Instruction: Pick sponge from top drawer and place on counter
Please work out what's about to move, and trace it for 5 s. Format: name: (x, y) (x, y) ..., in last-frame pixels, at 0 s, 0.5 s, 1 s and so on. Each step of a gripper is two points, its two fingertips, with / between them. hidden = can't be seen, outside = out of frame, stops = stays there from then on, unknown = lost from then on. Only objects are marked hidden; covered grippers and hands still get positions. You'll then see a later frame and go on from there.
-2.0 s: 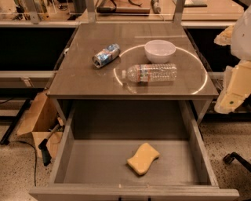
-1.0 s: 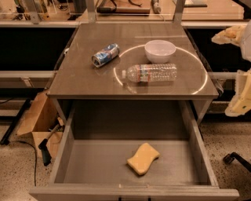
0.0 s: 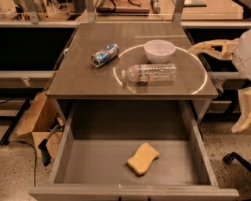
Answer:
robot gripper: (189, 51)/(233, 131) (169, 69)/(215, 143) (159, 77)/(205, 146) (154, 80)/(199, 145) (148, 83)/(194, 144) (143, 93)/(187, 153) (137, 104)/(180, 163) (130, 108)/(169, 165) (124, 106)/(160, 161) (119, 107)/(152, 160) (116, 115)/(146, 165)

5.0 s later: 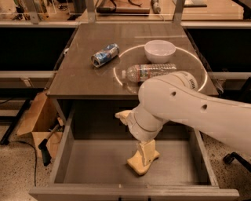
yellow sponge: (143, 159) (143, 159) (143, 159) (143, 159) (143, 159) (143, 159) (143, 160) (143, 160) (143, 158) (143, 155) (142, 152)
robot gripper: (116, 115)/(146, 165) (120, 123)/(150, 169) (127, 127)/(156, 170) (135, 130)/(163, 171) (137, 132)/(166, 174) (139, 137)/(161, 171) (142, 143)/(156, 164) (143, 144)/(155, 163) (143, 143)/(156, 161) (143, 139)/(156, 158) (142, 136)/(156, 155)

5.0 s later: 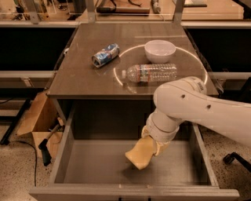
yellow sponge: (142, 152) (144, 148) (146, 143) (147, 140) (149, 133) (148, 119) (149, 99) (150, 86) (150, 80) (151, 79) (151, 77)
clear plastic water bottle: (150, 73) (150, 73) (150, 73) (150, 73) (150, 73) (150, 73) (150, 73) (150, 73) (150, 71) (149, 67) (148, 63)
robot gripper: (142, 136)/(156, 155) (144, 131)/(158, 151) (146, 126)/(160, 147) (148, 122)/(163, 144) (150, 114)/(165, 137) (149, 100)/(165, 122) (150, 80)/(164, 102) (151, 69)/(165, 88) (152, 64)/(165, 83) (152, 63)/(165, 82) (153, 62)/(165, 80)

